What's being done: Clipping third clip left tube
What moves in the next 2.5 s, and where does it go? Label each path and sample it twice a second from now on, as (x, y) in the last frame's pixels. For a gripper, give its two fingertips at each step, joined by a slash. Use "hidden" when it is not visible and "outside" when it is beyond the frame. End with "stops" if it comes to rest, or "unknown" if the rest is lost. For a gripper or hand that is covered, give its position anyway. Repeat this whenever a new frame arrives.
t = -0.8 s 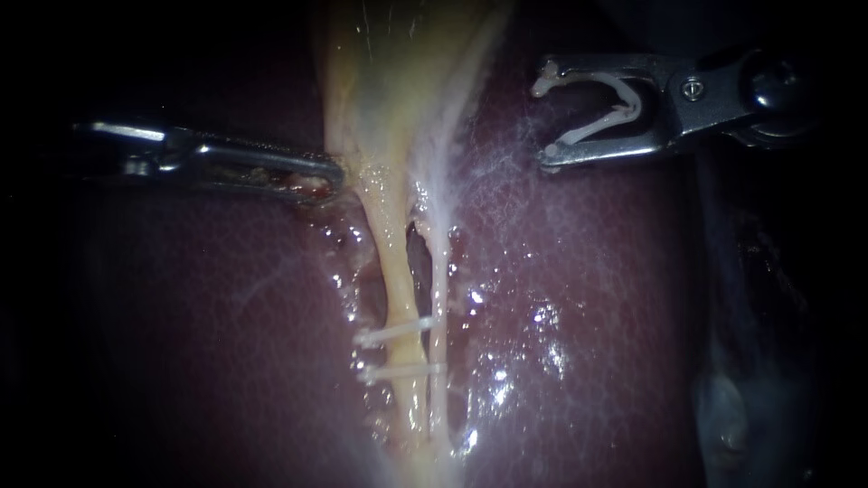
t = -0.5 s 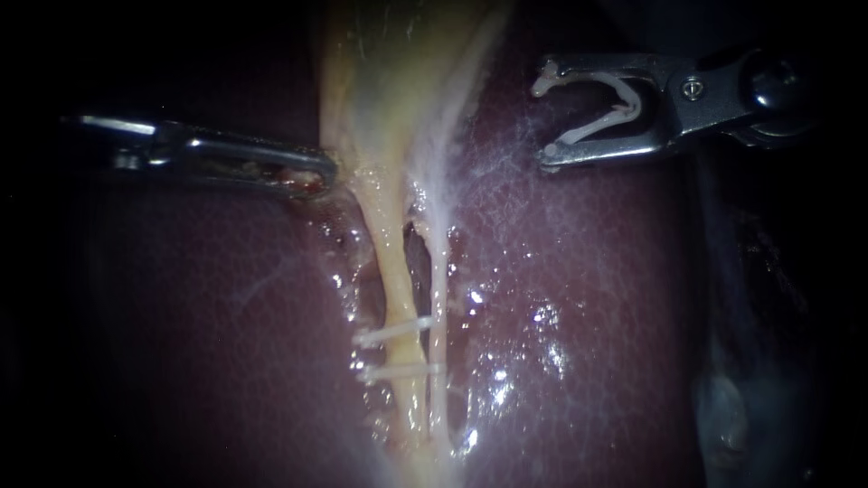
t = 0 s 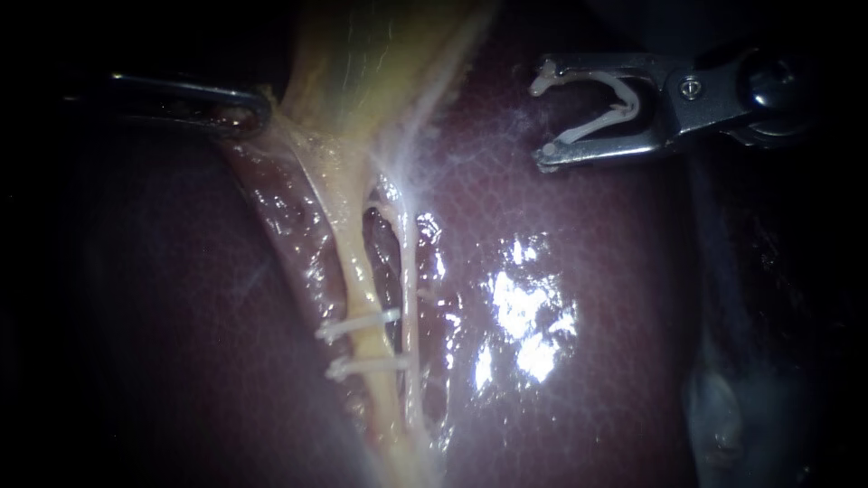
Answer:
white surgical clip: (587, 114) (547, 157) (499, 206) (450, 254) (417, 278) (379, 273)
right gripper: (538, 66)/(537, 163) (500, 118)/(494, 203) (456, 174)/(445, 250) (412, 224)/(399, 296) (381, 252)/(368, 318) (341, 249)/(327, 309)

